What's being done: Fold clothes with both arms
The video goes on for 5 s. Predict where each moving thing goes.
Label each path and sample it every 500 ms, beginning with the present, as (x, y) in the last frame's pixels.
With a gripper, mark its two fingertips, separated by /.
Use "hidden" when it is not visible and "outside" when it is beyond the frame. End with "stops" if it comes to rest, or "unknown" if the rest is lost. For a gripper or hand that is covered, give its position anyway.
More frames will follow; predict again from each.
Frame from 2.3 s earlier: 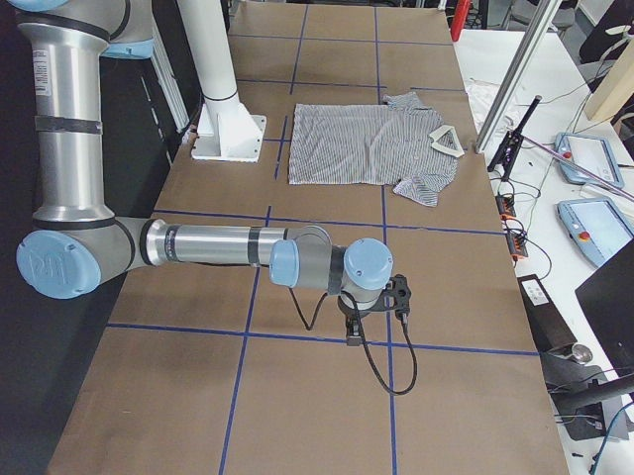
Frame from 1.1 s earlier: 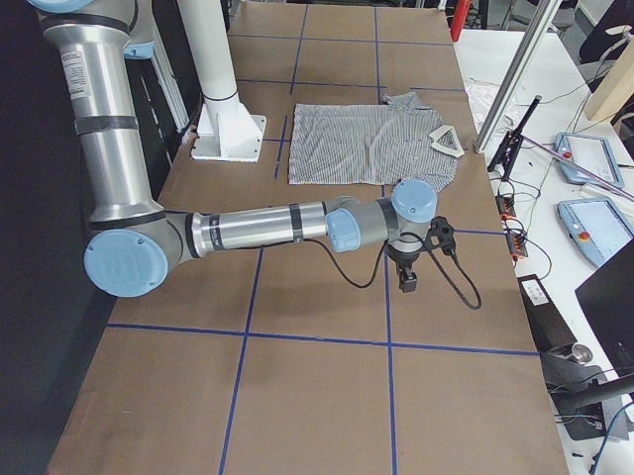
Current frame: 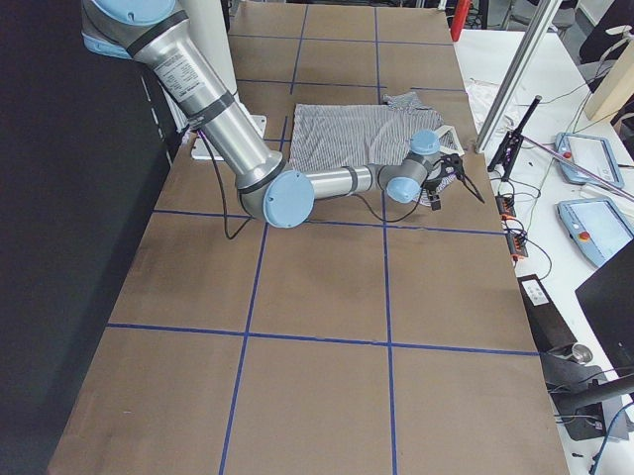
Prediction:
robot's left gripper: outside outside outside outside outside outside outside outside outside (402, 19)/(399, 27) (402, 65)/(405, 74)
robot's right gripper: (428, 188)/(434, 209) (428, 189)/(435, 208) (430, 194)/(434, 208) (432, 200)/(432, 200) (431, 191)/(432, 191) (425, 161)/(425, 162) (416, 148)/(416, 149) (424, 148)/(424, 148) (422, 139)/(425, 148) (407, 135)/(409, 153) (391, 141)/(393, 162)

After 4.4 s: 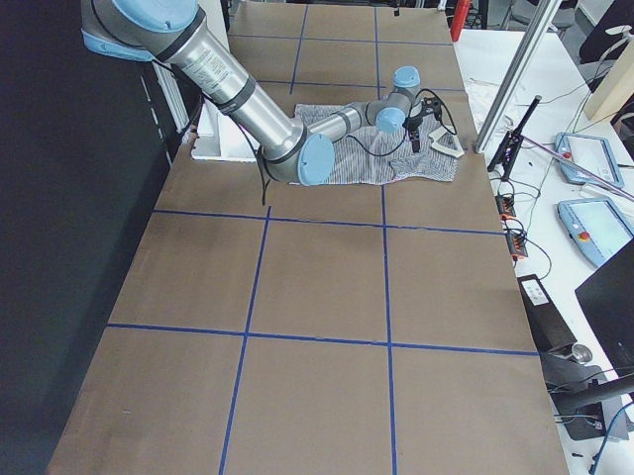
robot's left gripper: (402, 13)/(398, 21) (401, 58)/(404, 67) (409, 82)/(413, 92) (412, 86)/(415, 96) (413, 89)/(417, 98) (415, 93)/(416, 97) (417, 95)/(417, 95) (415, 94)/(415, 94) (414, 119)/(415, 120) (417, 120)/(420, 124) (397, 109)/(403, 117)
robot's right gripper: (410, 135)/(413, 153) (393, 139)/(394, 159) (385, 150)/(390, 172) (385, 151)/(390, 173) (386, 152)/(390, 173) (386, 152)/(390, 173) (386, 153)/(390, 175) (386, 155)/(390, 176) (386, 157)/(389, 178) stops

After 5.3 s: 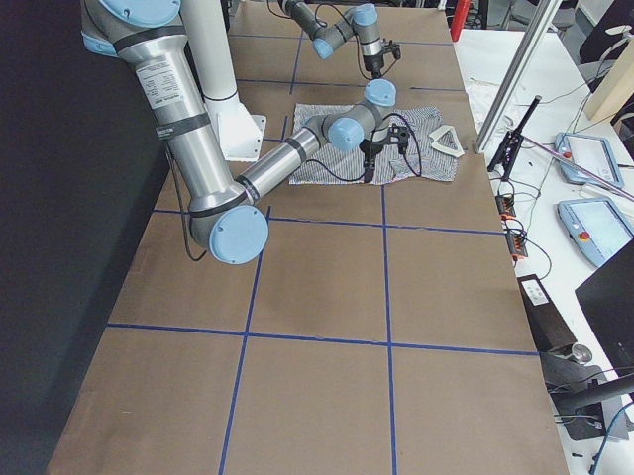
robot's left gripper: (380, 93)/(382, 102) (357, 71)/(356, 80) (355, 70)/(354, 79) (355, 71)/(354, 80) (354, 71)/(353, 80) (354, 71)/(353, 80) (338, 75)/(339, 84) (301, 93)/(305, 103) (295, 99)/(299, 109) stops
robot's right gripper: (367, 161)/(367, 182) (330, 166)/(325, 186) (305, 168)/(299, 186) (297, 171)/(292, 188) (295, 176)/(291, 187) (294, 179)/(294, 180) (297, 171)/(297, 171) (300, 169)/(300, 169) stops

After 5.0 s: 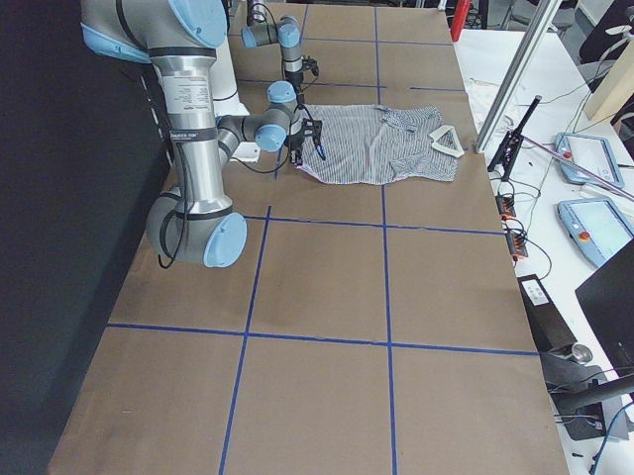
striped polo shirt: (373, 144) (373, 144) (373, 143) (371, 141) (353, 140) (341, 139) (350, 140) (359, 142) (366, 142) stops
robot's left gripper: (297, 101)/(301, 110) (297, 102)/(301, 110) (299, 107)/(299, 107) (298, 103)/(299, 103) (283, 90)/(283, 91) (263, 80)/(263, 80) (291, 79)/(291, 79) (329, 85)/(329, 85) (361, 85)/(361, 86) (376, 89)/(376, 89) (381, 90)/(381, 90)
robot's right gripper: (301, 165)/(301, 165) (301, 164)/(301, 165) (301, 164)/(301, 164) (299, 161)/(299, 161) (278, 153)/(278, 154) (263, 149)/(263, 150) (304, 152)/(304, 153) (359, 158)/(359, 158) (390, 155)/(390, 155) (409, 163)/(409, 163) (415, 165)/(415, 165)

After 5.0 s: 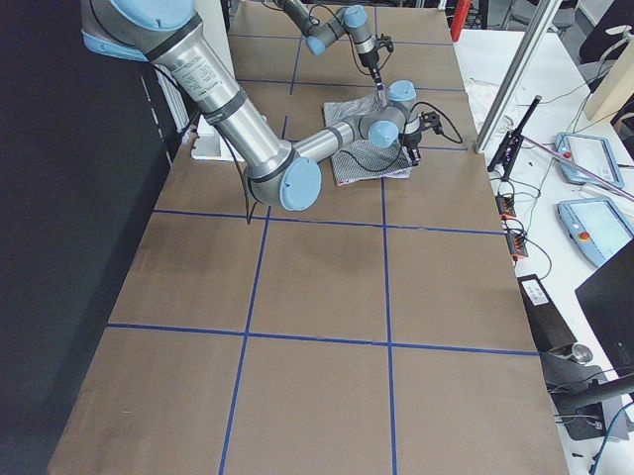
striped polo shirt: (368, 141) (368, 141) (368, 141) (369, 142) (369, 142) (369, 142) (369, 142) (368, 143) (366, 145) (364, 147) (353, 154)
robot's left gripper: (381, 90)/(381, 90) (382, 91)/(382, 91) (382, 91)/(382, 91) (380, 86)/(384, 93) (379, 81)/(383, 90) stops
robot's right gripper: (415, 165)/(415, 166) (415, 162)/(416, 163) (414, 163)/(414, 164) (407, 160)/(412, 173) (379, 159)/(385, 178) (354, 162)/(358, 181) (347, 167)/(350, 187) (344, 173)/(346, 184) (343, 179)/(343, 179) (338, 184)/(338, 184) (312, 189)/(312, 189)

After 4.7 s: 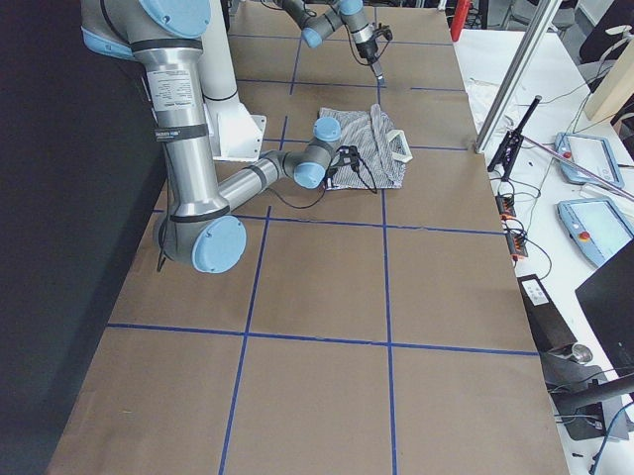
striped polo shirt: (364, 148) (345, 159) (327, 169) (309, 179) (306, 180) (306, 180) (306, 180) (307, 180) (307, 180) (315, 175) (333, 162)
robot's left gripper: (378, 77)/(382, 85) (377, 76)/(382, 84) (374, 76)/(378, 84) (346, 92)/(351, 99) (298, 116)/(306, 124) (294, 124)/(301, 132) (290, 127)/(297, 134) (292, 131)/(295, 134) (295, 132)/(295, 132) (319, 123)/(320, 124) (363, 116)/(364, 116)
robot's right gripper: (331, 186)/(331, 186) (290, 193)/(290, 193) (250, 198)/(250, 199) (267, 180)/(270, 194) (297, 164)/(302, 185) (308, 159)/(313, 180) (311, 157)/(315, 179) stops

